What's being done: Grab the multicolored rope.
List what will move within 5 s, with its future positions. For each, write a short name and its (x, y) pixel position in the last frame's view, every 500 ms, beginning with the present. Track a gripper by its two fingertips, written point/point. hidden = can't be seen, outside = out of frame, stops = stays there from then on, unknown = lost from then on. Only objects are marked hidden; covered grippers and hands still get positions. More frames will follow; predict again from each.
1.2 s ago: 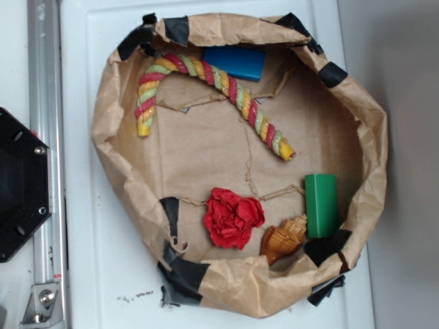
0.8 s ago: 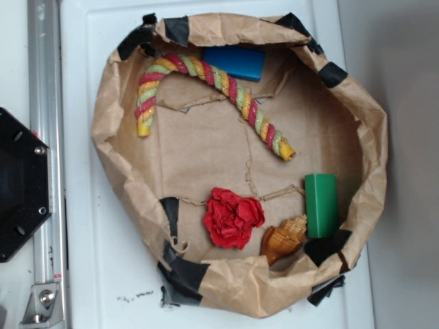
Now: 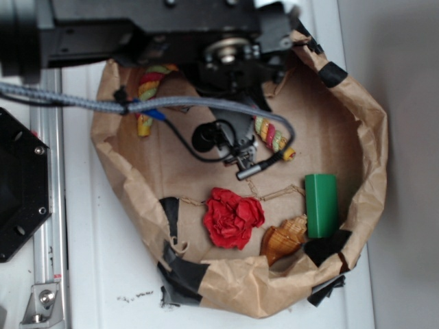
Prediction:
multicolored rope: (214, 92) (214, 92) (215, 95) (217, 97) (219, 96) (221, 95) (216, 98) (217, 99) (218, 99) (219, 106) (220, 112)
blue block: hidden (234, 63) (236, 62) (237, 61) (242, 58) (246, 56) (244, 58) (244, 58) (247, 58) (250, 59) (254, 60)
robot's right gripper: (198, 71)/(229, 138) (166, 72)/(198, 130) (163, 48)/(191, 105) (167, 36)/(192, 93) (176, 33)/(192, 85) (178, 50)/(187, 88) (177, 62)/(179, 83) (190, 41)/(195, 71) (208, 31)/(211, 89) (220, 34)/(219, 92) (215, 49)/(215, 86)

